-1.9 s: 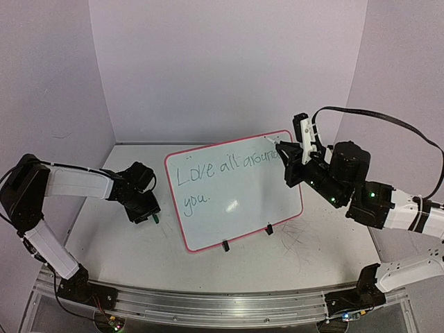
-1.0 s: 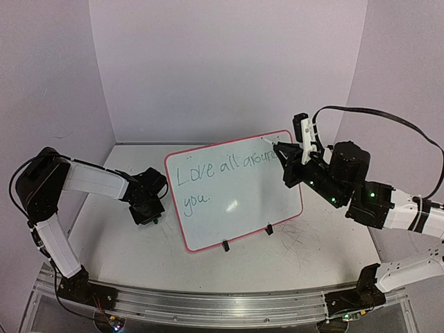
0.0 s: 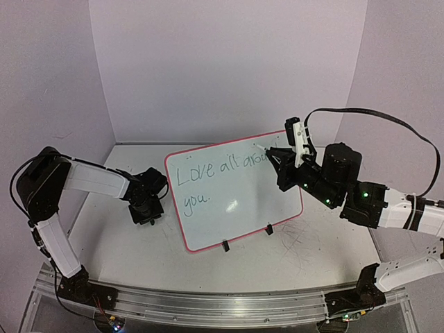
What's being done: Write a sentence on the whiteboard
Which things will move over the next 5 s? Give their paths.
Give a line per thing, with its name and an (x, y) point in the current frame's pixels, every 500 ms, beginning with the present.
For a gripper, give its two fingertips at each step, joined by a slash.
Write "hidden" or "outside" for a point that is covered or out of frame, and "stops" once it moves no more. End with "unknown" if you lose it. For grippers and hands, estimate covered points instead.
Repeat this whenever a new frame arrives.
green marker cap: (151, 221) (151, 221) (145, 224) (140, 225) (129, 199) (134, 164) (145, 143) (148, 141) stops
white marker pen: (270, 152) (273, 156) (274, 156) (267, 157) (245, 160) (189, 170) (169, 167) (167, 156) (159, 155) stops
robot's left gripper: (148, 219)/(155, 216) (148, 220)/(153, 218) (144, 221)/(146, 220) (137, 222)/(140, 221) (129, 198)/(131, 196) (127, 163)/(128, 161) (144, 135)/(145, 133) stops
robot's right gripper: (269, 152)/(270, 151) (271, 158)/(273, 157) (273, 156)/(274, 155) (266, 158)/(267, 157) (250, 158)/(252, 157) (186, 170)/(188, 168) (160, 172)/(162, 171) (165, 150)/(167, 149) (159, 155)/(161, 154) stops

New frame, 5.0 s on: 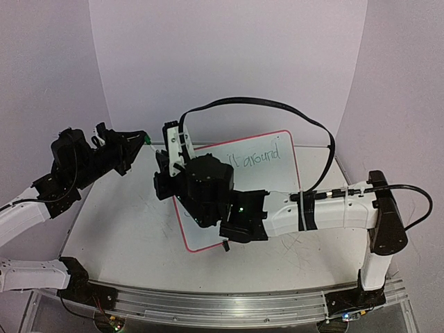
green marker cap: (147, 139) (146, 139) (145, 138) (143, 135) (142, 133) (140, 129) (141, 128) (171, 120) (228, 137) (303, 170) (315, 191)
white marker pen: (160, 155) (157, 152) (154, 150) (149, 148) (147, 146) (146, 143) (147, 141) (181, 131) (240, 145) (314, 174) (326, 196)
robot's left gripper: (144, 136)/(144, 134) (144, 136)/(144, 134) (144, 136)/(144, 133) (140, 134)/(140, 131) (140, 132)/(140, 129) (139, 128)/(138, 126) (137, 127)/(137, 124) (131, 131)/(133, 110) (132, 129)/(141, 111) (141, 134)/(152, 119) (138, 134)/(149, 118)
robot's right gripper: (159, 155)/(161, 155) (156, 153)/(159, 152) (154, 151)/(156, 150) (148, 148)/(150, 147) (148, 143)/(150, 143) (146, 139)/(148, 138) (144, 137)/(146, 137) (168, 141)/(170, 141) (276, 92)/(278, 92) (337, 158)/(339, 159) (321, 199)/(322, 200)

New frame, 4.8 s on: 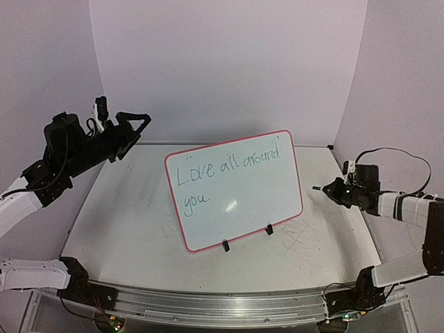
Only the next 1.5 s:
green marker cap: (316, 188) (312, 198) (309, 204) (309, 204)
white marker pen: (329, 191) (321, 206) (316, 216) (316, 216)
robot's left gripper: (139, 134)/(149, 118) (138, 134)/(149, 118) (137, 126)/(150, 112) (93, 75)/(112, 61)
robot's right gripper: (325, 189)/(326, 189) (321, 206)/(324, 208) (330, 193)/(344, 204) (375, 95)/(396, 108)

